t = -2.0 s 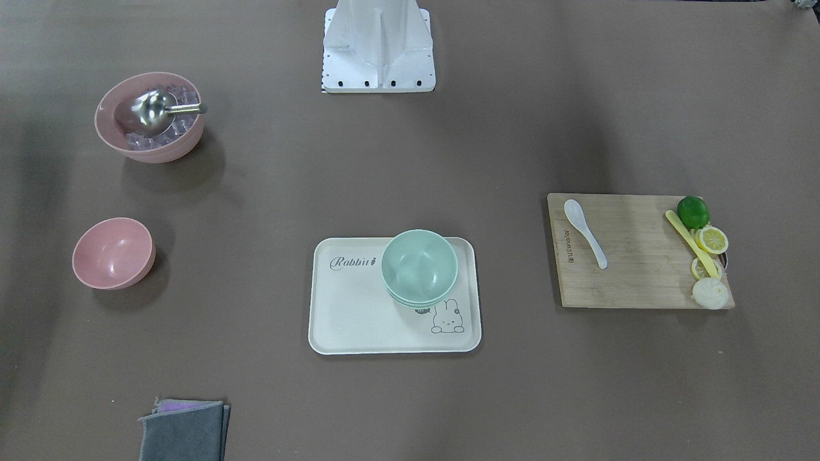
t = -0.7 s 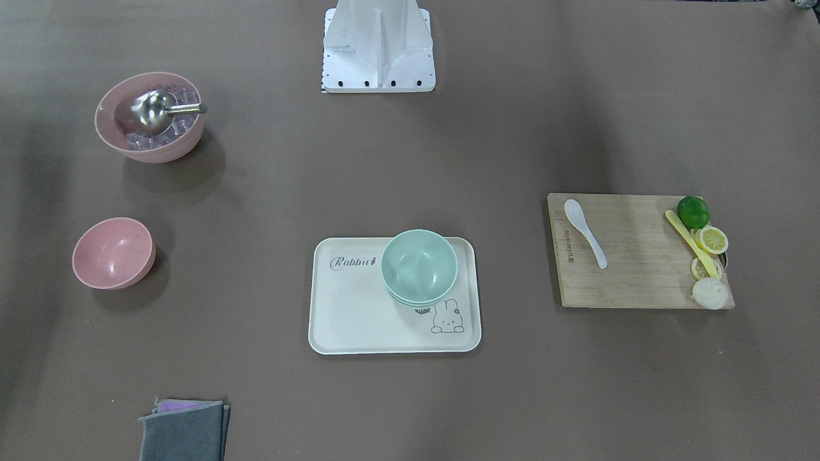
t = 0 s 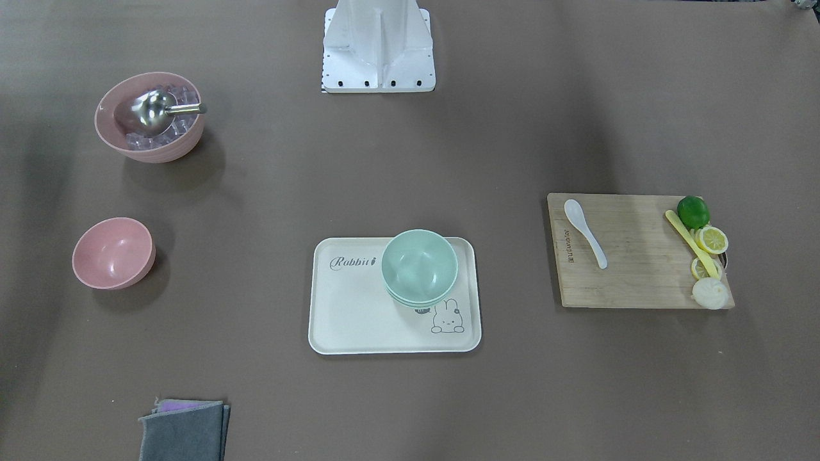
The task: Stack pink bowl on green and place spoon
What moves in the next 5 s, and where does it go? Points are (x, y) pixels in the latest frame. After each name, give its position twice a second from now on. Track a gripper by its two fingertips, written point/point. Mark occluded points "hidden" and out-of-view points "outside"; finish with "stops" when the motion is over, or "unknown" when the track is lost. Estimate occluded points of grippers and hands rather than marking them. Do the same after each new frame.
small pink bowl: (114, 254) (114, 254) (114, 254) (114, 254) (114, 254) (114, 254) (114, 254) (149, 261) (229, 268) (314, 265) (379, 256)
robot's left gripper: outside outside outside/(815, 204) outside/(809, 211) outside/(807, 220) outside/(807, 222) outside/(808, 225) (816, 237)/(774, 241) (709, 248)/(671, 256) (639, 242)/(602, 253) (625, 238)/(588, 248)
robot's right gripper: outside outside outside (59, 246)/(6, 262) (88, 245)/(40, 261) (100, 251)/(56, 264) (90, 257)/(74, 262) (101, 266)/(99, 267) (190, 278)/(188, 278) (312, 259)/(310, 259) (374, 248)/(372, 248)

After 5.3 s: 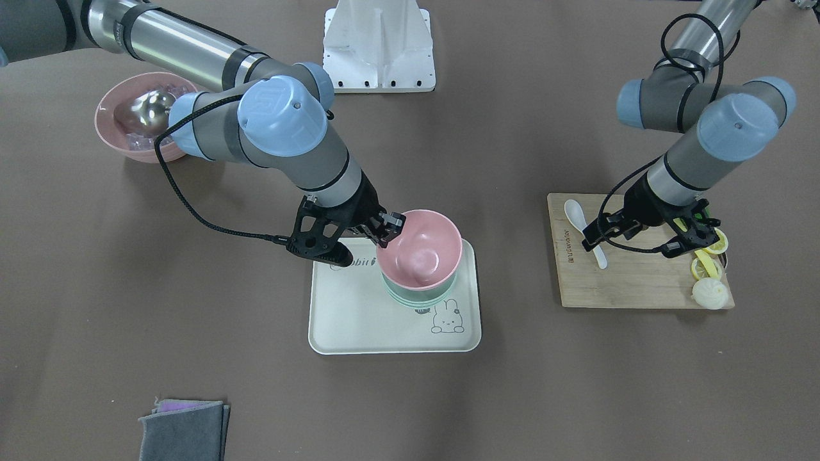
robot's left gripper: (623, 237)/(586, 247) (614, 233)/(578, 243) (607, 234)/(573, 243) (607, 235)/(574, 244) (603, 238)/(578, 245) (592, 242)/(589, 244) (590, 241)/(587, 242) (583, 241)/(583, 241) (580, 240)/(579, 240) (594, 235)/(574, 241) (598, 234)/(577, 241)
robot's right gripper: (386, 244)/(384, 244) (393, 240)/(391, 240) (395, 244)/(393, 243) (391, 251)/(389, 250) (396, 252)/(364, 245) (376, 271)/(328, 259) (364, 277)/(315, 263) (354, 281)/(306, 266) (343, 283)/(296, 268) (335, 286)/(289, 270) (328, 289)/(282, 273)

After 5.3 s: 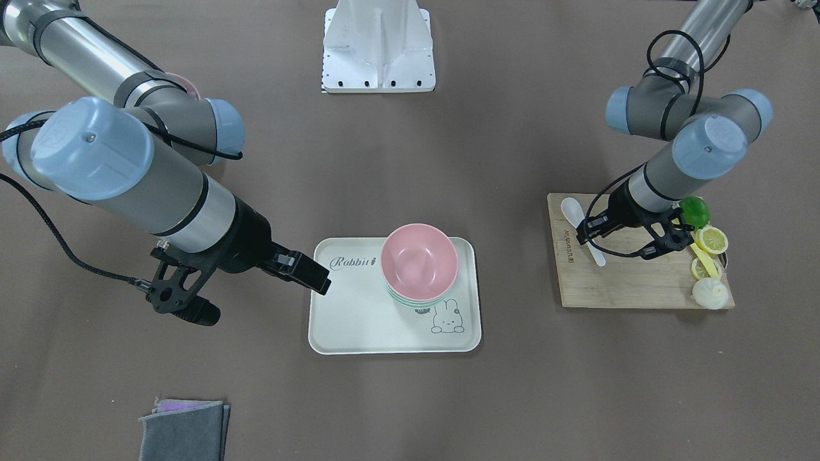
white spoon: (582, 229) (583, 229) (581, 228) (547, 231) (483, 245) (439, 273) (434, 279) stops
robot's left gripper: (600, 234)/(580, 240) (599, 235)/(581, 241) (590, 239)/(584, 241) (560, 242)/(554, 244) (489, 255)/(482, 257) (450, 278)/(434, 281) (499, 266)/(454, 270) (634, 270)/(586, 266) (756, 250)/(705, 241) (790, 226)/(743, 221) outside/(776, 213)
robot's right gripper: (326, 288)/(280, 272) (319, 288)/(273, 271) (233, 296)/(191, 277) (117, 307)/(81, 290) (67, 302)/(33, 288) (67, 300)/(32, 286) (64, 300)/(30, 286) (25, 294)/outside outside outside outside

